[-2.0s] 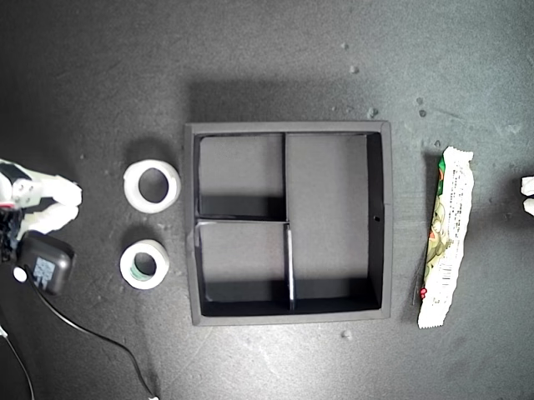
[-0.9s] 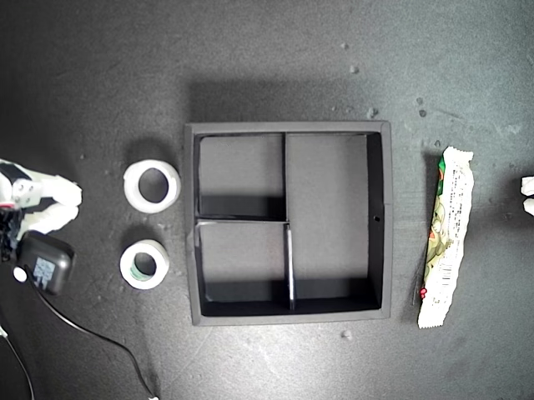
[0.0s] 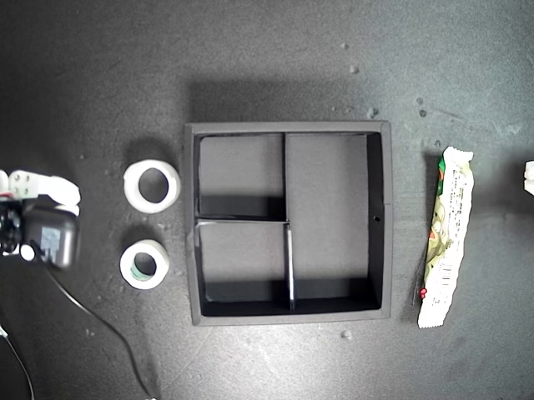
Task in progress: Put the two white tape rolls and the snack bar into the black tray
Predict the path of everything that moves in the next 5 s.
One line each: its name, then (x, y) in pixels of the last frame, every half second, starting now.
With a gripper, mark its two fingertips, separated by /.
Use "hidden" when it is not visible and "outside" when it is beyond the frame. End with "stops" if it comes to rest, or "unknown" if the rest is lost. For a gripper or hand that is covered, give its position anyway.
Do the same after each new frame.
large white tape roll: (152, 186) (152, 186) (152, 186) (152, 186) (150, 184) (142, 177) (147, 181) (172, 184) (213, 180) (229, 173) hidden
yellow-green wrapped snack bar: (446, 237) (446, 237) (446, 237) (446, 237) (446, 237) (446, 237) (446, 237) (446, 237) (448, 237) (451, 249) (454, 279)
robot's left gripper: (67, 207)/(67, 207) (94, 210)/(94, 210) (100, 204)/(102, 195) (121, 229)/(130, 206) (131, 221)/(146, 199) (130, 198)/(136, 189) (139, 195)/(141, 193) (171, 202)/(172, 200) (209, 200)/(211, 198) (216, 192)/(218, 190) (221, 191)/(222, 189)
robot's right gripper: (526, 183)/(526, 182) (516, 173)/(516, 173) (504, 157)/(504, 157) (527, 171)/(530, 152) (526, 198)/(528, 171) (526, 204)/(527, 179) (524, 226)/(524, 188) (480, 275)/(460, 243) (463, 285)/(442, 260) (455, 274)/(440, 256) (454, 278)/(447, 270)

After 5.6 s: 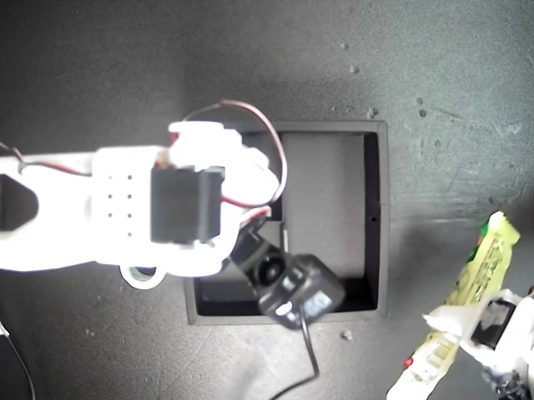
yellow-green wrapped snack bar: (456, 315) (340, 282) (310, 265) (351, 298) (318, 258) (323, 220) (337, 274) (334, 278) (319, 250) (310, 233) (310, 233)
robot's left gripper: (229, 196)/(242, 179) (143, 245)/(154, 225) (86, 308)/(94, 291) (92, 305)/(100, 288) (96, 305)/(103, 289) (93, 312)/(100, 295) (100, 313)/(107, 297) (116, 308)/(123, 292) (125, 302)/(133, 286) (138, 305)/(145, 290) (140, 296)/(147, 280)
robot's right gripper: (445, 334)/(439, 328) (326, 304)/(321, 296) (294, 285)/(289, 276) (336, 324)/(331, 317) (305, 276)/(301, 269) (313, 227)/(311, 221) (329, 265)/(324, 263) (330, 309)/(325, 309) (347, 273)/(301, 264) (371, 286)/(332, 280) (377, 296)/(338, 292)

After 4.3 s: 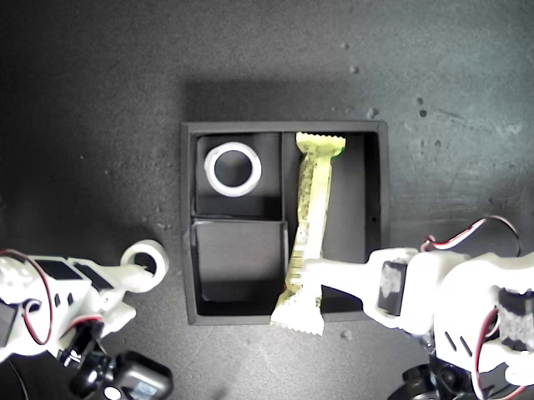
small white tape roll: (144, 264) (146, 259) (147, 255) (147, 253) (138, 252) (151, 276) (203, 272) (225, 266) (238, 271) (250, 281) (250, 281)
robot's left gripper: (137, 307)/(145, 291) (142, 296)/(149, 280) (140, 295)/(148, 280) (141, 288)/(149, 272) (139, 268)/(140, 263) (148, 286)/(150, 284) (205, 301)/(207, 299) (221, 276)/(223, 273) (231, 288)/(241, 271) (167, 287)/(179, 266) (56, 228)/(56, 228)
robot's right gripper: (366, 276)/(323, 268) (375, 296)/(336, 291) (377, 298)/(338, 294) (376, 299)/(337, 295) (377, 305)/(340, 302) (406, 276)/(399, 269) outside outside outside (526, 225)/(526, 224) (501, 204)/(501, 203)

